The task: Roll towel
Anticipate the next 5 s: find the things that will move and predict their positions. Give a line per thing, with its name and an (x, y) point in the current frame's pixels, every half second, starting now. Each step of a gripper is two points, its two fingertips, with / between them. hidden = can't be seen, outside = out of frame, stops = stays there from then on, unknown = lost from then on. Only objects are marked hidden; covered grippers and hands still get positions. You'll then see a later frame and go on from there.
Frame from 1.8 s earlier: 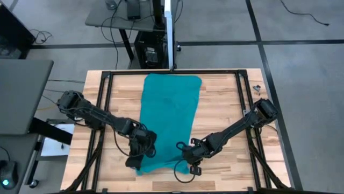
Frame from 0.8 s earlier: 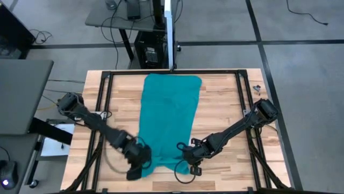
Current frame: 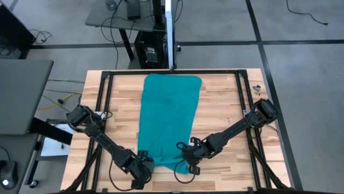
teal towel: (167, 121) (167, 121) (167, 121) (167, 124) (167, 128) (164, 129) (164, 129) (164, 130) (166, 133) stops
robot's left gripper: (147, 171)/(146, 177) (147, 169)/(146, 175) (144, 173)/(144, 174) (136, 180)/(136, 180) (127, 189)/(127, 189) (126, 193)/outside (131, 181)/(130, 185) (136, 170)/(136, 174) (137, 168)/(137, 172) (136, 166)/(136, 170) (145, 162)/(145, 165)
robot's right gripper: (187, 160)/(187, 160) (187, 159)/(187, 159) (188, 159)/(188, 159) (189, 168)/(189, 168) (192, 185)/(192, 185) outside/(199, 192) (161, 177)/(163, 172) (157, 173)/(159, 167) (168, 183)/(170, 177) (197, 185)/(198, 179) (168, 171)/(172, 167)

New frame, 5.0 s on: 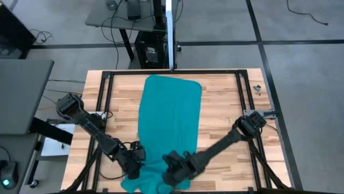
robot's left gripper: (145, 162)/(145, 165) (151, 152)/(151, 155) (152, 138)/(153, 141) (152, 138)/(153, 141) (152, 138)/(153, 141) (154, 135)/(155, 138) (155, 135)/(156, 138) (155, 134)/(156, 137) (155, 132)/(157, 135) (154, 138)/(155, 141) (143, 148)/(143, 151)
robot's right gripper: (168, 171)/(172, 167) (168, 178)/(172, 174) (164, 174)/(168, 171) (162, 180)/(166, 177) outside/(181, 191) (177, 191)/(180, 188) (169, 181)/(172, 177) (172, 185)/(172, 184) outside outside (187, 177)/(190, 169)

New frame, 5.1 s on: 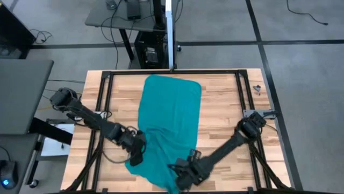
teal towel: (167, 133) (167, 134) (169, 135) (169, 135) (169, 135) (171, 131) (172, 129) stops
robot's left gripper: (141, 152)/(142, 155) (139, 166)/(141, 168) (145, 176)/(147, 178) (150, 135)/(152, 138) (149, 117)/(150, 119) (145, 101)/(147, 103) (148, 106)/(149, 108) (157, 114)/(157, 117) (146, 160)/(145, 167) (144, 179)/(143, 186) (146, 176)/(145, 184)
robot's right gripper: (185, 171)/(187, 164) (179, 161)/(181, 154) (193, 161)/(194, 154) (182, 139)/(186, 133) (184, 130)/(190, 128) (188, 109)/(193, 107) (186, 120)/(191, 116) (198, 158)/(200, 150) (202, 178)/(201, 170) (197, 176)/(196, 168) (197, 175)/(196, 167)

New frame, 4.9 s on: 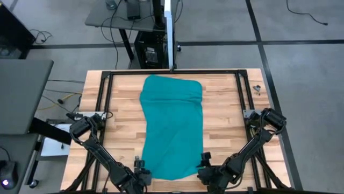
robot's left gripper: (146, 177)/(145, 185) (145, 171)/(145, 178) (145, 173)/(146, 178) (145, 173)/(145, 178) (145, 173)/(145, 178) (145, 173)/(145, 178) (144, 176)/(144, 181) (146, 179)/(146, 179) (144, 174)/(144, 175) (147, 162)/(149, 167) (134, 171)/(136, 176)
robot's right gripper: (197, 175)/(196, 167) (197, 175)/(196, 167) (197, 173)/(197, 166) (197, 170)/(198, 163) (197, 172)/(198, 166) (198, 174)/(198, 173) (204, 184)/(204, 184) stops

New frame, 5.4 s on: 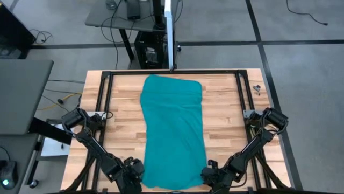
robot's left gripper: (140, 177)/(142, 182) outside (149, 166)/(149, 167) (148, 173)/(147, 176) (149, 170)/(148, 173) (150, 172)/(149, 175) (151, 170)/(151, 173) (141, 174)/(141, 174) (124, 190)/(124, 190) (126, 193)/(126, 193) (128, 190)/(128, 190)
robot's right gripper: (203, 183)/(203, 183) (203, 183)/(203, 183) (202, 183)/(202, 183) (203, 182)/(203, 182) (204, 181)/(204, 181) (203, 181)/(203, 181) (203, 181)/(203, 181) (204, 182)/(204, 182) (209, 188)/(209, 188) (208, 187)/(208, 187) outside/(205, 193)

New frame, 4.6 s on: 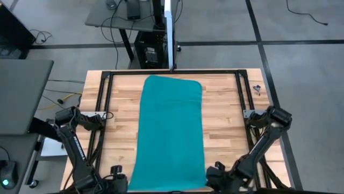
robot's right gripper: (206, 185)/(206, 185) outside/(205, 193) (201, 192)/(202, 186) (196, 189)/(198, 185) (198, 188)/(201, 185) (192, 193)/(195, 191) (191, 192)/(194, 190) (192, 188)/(192, 188) outside outside outside

